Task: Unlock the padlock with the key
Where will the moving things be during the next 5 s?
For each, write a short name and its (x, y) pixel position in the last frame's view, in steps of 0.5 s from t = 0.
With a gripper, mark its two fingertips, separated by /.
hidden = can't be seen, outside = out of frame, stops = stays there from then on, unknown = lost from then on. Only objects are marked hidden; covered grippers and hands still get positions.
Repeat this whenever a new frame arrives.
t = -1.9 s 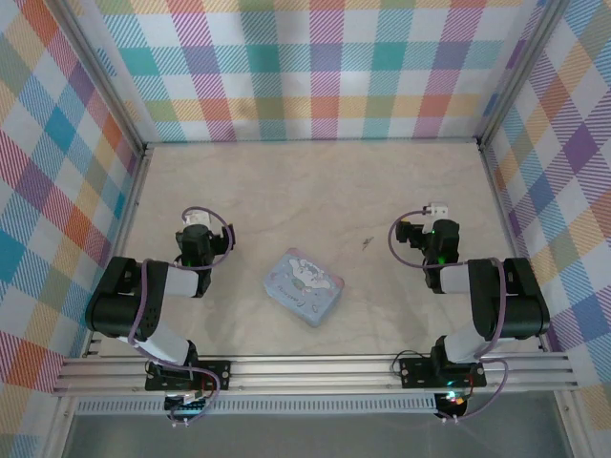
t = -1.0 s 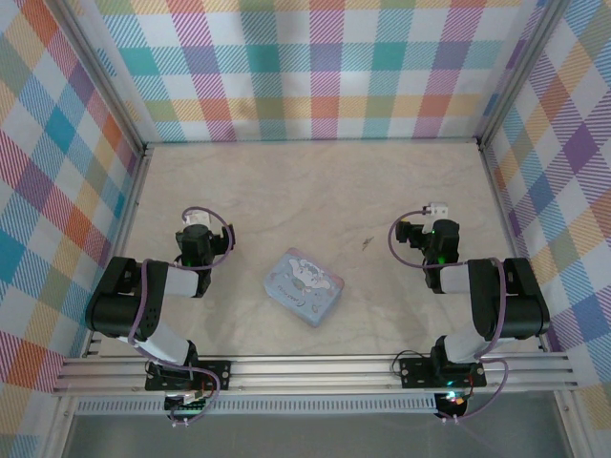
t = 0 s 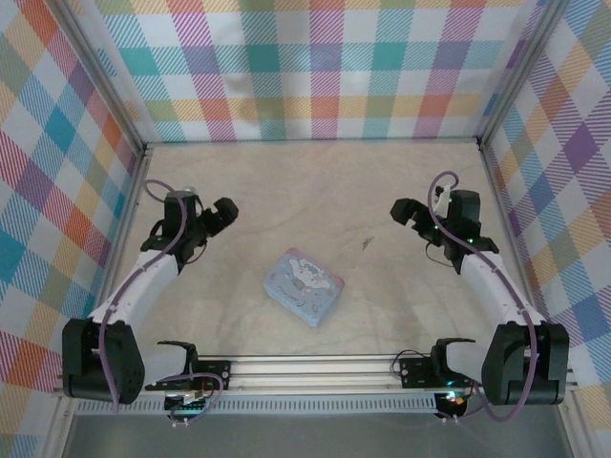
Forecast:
light blue cartoon tin box: (304, 287) (304, 287) (304, 287) (312, 276) (316, 262) (316, 262) (316, 262) (316, 261) (313, 258) (314, 242) (319, 231)
small blue padlock: hidden hidden hidden hidden hidden (338, 275) (338, 275) (330, 279) (319, 283) (316, 268) (320, 255)
robot's left gripper: (207, 227)/(232, 209) (251, 287)/(276, 277) (270, 293)/(292, 282) (282, 268)/(305, 259) (296, 237)/(319, 229) (272, 258)/(299, 250) (278, 292)/(308, 285) (294, 280)/(323, 274) (279, 257)/(307, 247) (283, 237)/(309, 226) (287, 226)/(314, 214)
robot's right gripper: (394, 208)/(417, 221) (347, 255)/(368, 263) (330, 271)/(348, 277) (323, 276)/(339, 280) (314, 277)/(333, 282) (330, 251)/(353, 256) (330, 221)/(352, 227) (325, 228)/(343, 234) (330, 252)/(345, 257) (327, 241)/(344, 246) (332, 228)/(349, 234)

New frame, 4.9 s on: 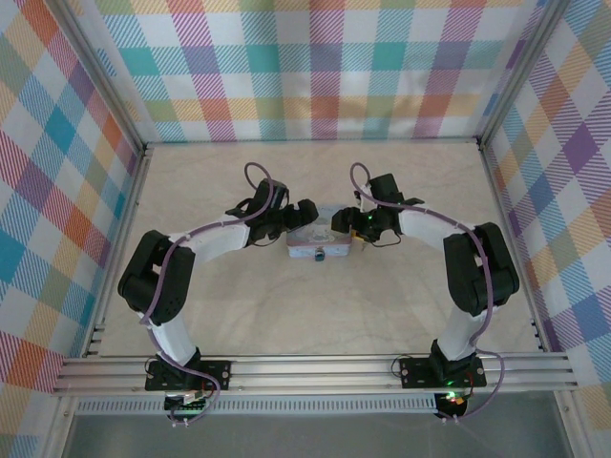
small metal keys on a ring: (367, 243) (367, 243) (367, 243) (367, 243) (367, 243) (367, 243) (368, 241) (370, 227) (366, 201) (352, 184) (340, 180)
robot's left gripper: (288, 226)/(314, 214) (278, 224)/(304, 211) (268, 225)/(295, 214) (289, 248)/(318, 249) (295, 247)/(325, 250) (295, 248)/(325, 252) (295, 248)/(325, 252) (285, 237)/(316, 237) (291, 215)/(321, 213) (303, 195)/(323, 195) (325, 188)/(338, 194)
robot's right gripper: (332, 228)/(348, 234) (331, 226)/(350, 232) (350, 224)/(370, 231) (363, 227)/(377, 231) (363, 235)/(374, 238) (366, 240)/(372, 242) (369, 239)/(369, 239) (373, 221)/(373, 221) (370, 191)/(370, 191) (353, 173)/(353, 174) (340, 172)/(340, 172)

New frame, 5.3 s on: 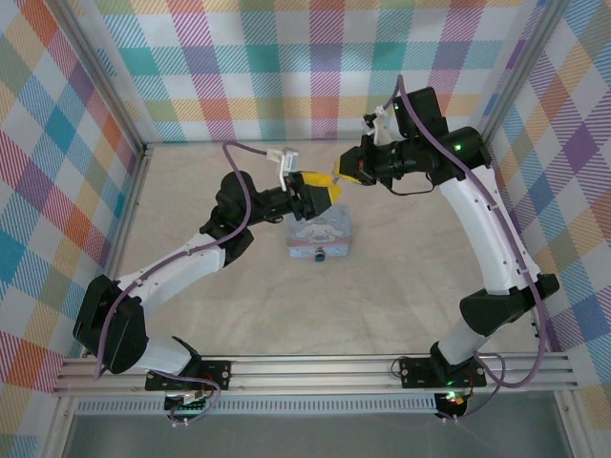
small metal keys on a ring: (335, 178) (329, 171) (328, 168) (328, 167) (329, 177) (329, 193) (326, 213) (328, 230) stops
robot's left gripper: (329, 178)/(338, 188) (328, 168)/(331, 173) (328, 171)/(329, 174) (330, 174)/(331, 175) (329, 180)/(330, 180) (324, 196)/(324, 196) (320, 216)/(320, 216) (322, 228)/(322, 228) (323, 232)/(323, 232) stops
robot's right gripper: (337, 171)/(337, 172) (327, 166)/(327, 166) (331, 159)/(331, 159) (331, 158)/(331, 158) (341, 164)/(341, 165) (355, 186)/(362, 198) (357, 219)/(368, 226) (345, 219)/(351, 223) (336, 222)/(337, 222) (333, 230)/(333, 229) (332, 232)/(332, 231)

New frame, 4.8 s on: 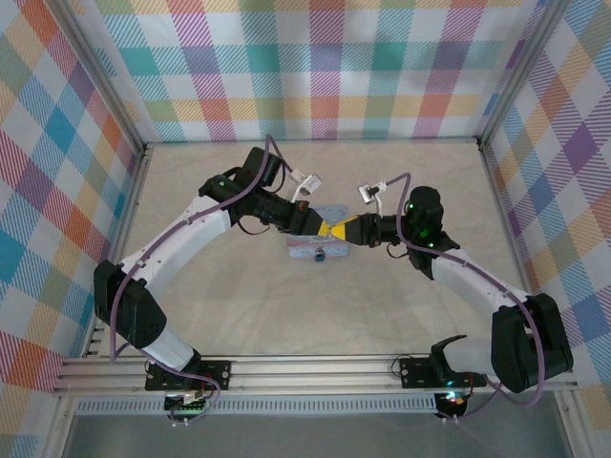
small metal keys on a ring: (330, 231) (331, 231) (332, 232) (333, 232) (333, 232) (335, 229) (344, 221) (361, 193) (358, 161) (326, 151) (308, 150)
robot's left gripper: (326, 232)/(326, 232) (327, 233)/(327, 233) (329, 235)/(329, 235) (329, 235)/(329, 235) (329, 233)/(329, 233) (318, 226)/(325, 227) (302, 217)/(313, 215) (294, 211)/(308, 203) (287, 204)/(302, 193) (287, 159)/(300, 145) (294, 136)/(302, 119)
robot's right gripper: (332, 231)/(332, 230) (334, 233)/(334, 230) (335, 229)/(335, 225) (335, 231)/(335, 229) (335, 232)/(335, 231) (339, 229)/(339, 228) (347, 222)/(347, 222) (369, 195)/(369, 195) (359, 162)/(360, 162) (326, 153)/(326, 152) (310, 152)/(310, 152)

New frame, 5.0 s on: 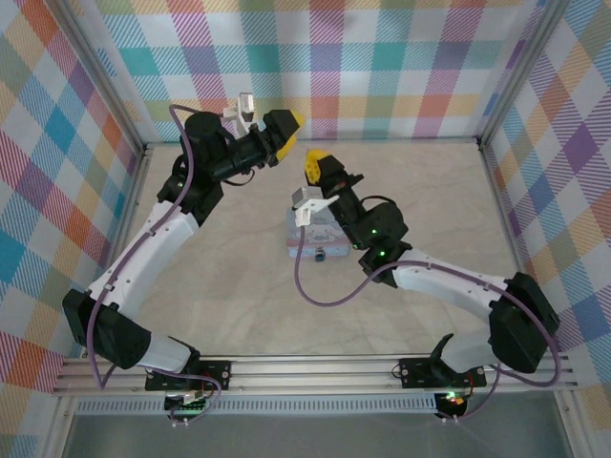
small metal keys on a ring: (308, 150) (305, 139) (302, 139) (303, 140) (301, 150) (300, 159) (299, 169) (316, 183) (331, 194) stops
robot's left gripper: (294, 136)/(302, 120) (297, 130)/(303, 119) (305, 133)/(309, 125) (307, 134)/(307, 133) (304, 133)/(305, 132) (301, 134)/(302, 134) (297, 155)/(297, 155) (323, 178)/(323, 178) (330, 180)/(330, 180) stops
robot's right gripper: (311, 153)/(311, 152) (310, 141)/(310, 140) (306, 143)/(306, 143) (306, 143)/(307, 143) (306, 144)/(306, 144) (306, 158)/(316, 149) (343, 178)/(361, 167) (337, 197)/(342, 196) (339, 185)/(337, 186) stops

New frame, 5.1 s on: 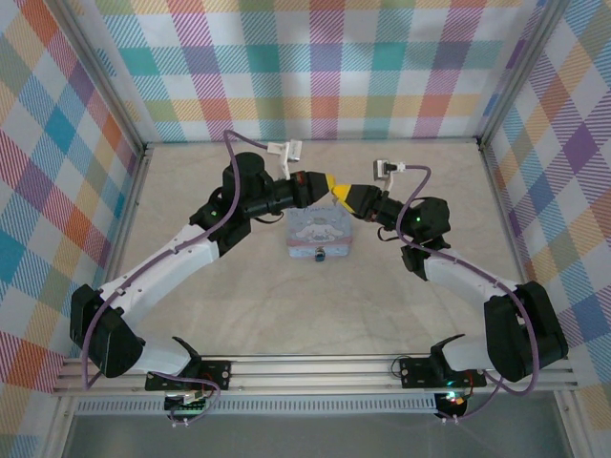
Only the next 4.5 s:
small metal keys on a ring: (334, 196) (332, 195) (330, 195) (328, 196) (330, 194) (331, 193) (337, 195) (359, 207) (365, 222) (371, 238)
robot's left gripper: (334, 181)/(334, 181) (334, 181)/(334, 181) (330, 180)/(330, 180) (331, 181)/(331, 180) (332, 181)/(332, 181) (329, 180)/(333, 179) (302, 177)/(313, 174) (275, 229)/(295, 223) (281, 236)/(303, 229) (298, 212)/(319, 205)
robot's right gripper: (336, 188)/(334, 190) (334, 189)/(334, 189) (337, 189)/(335, 190) (333, 193)/(332, 193) (331, 194)/(331, 194) (332, 194)/(332, 194) (339, 197)/(339, 197) (366, 213)/(367, 213) (373, 241)/(374, 241) (373, 241)/(373, 241)

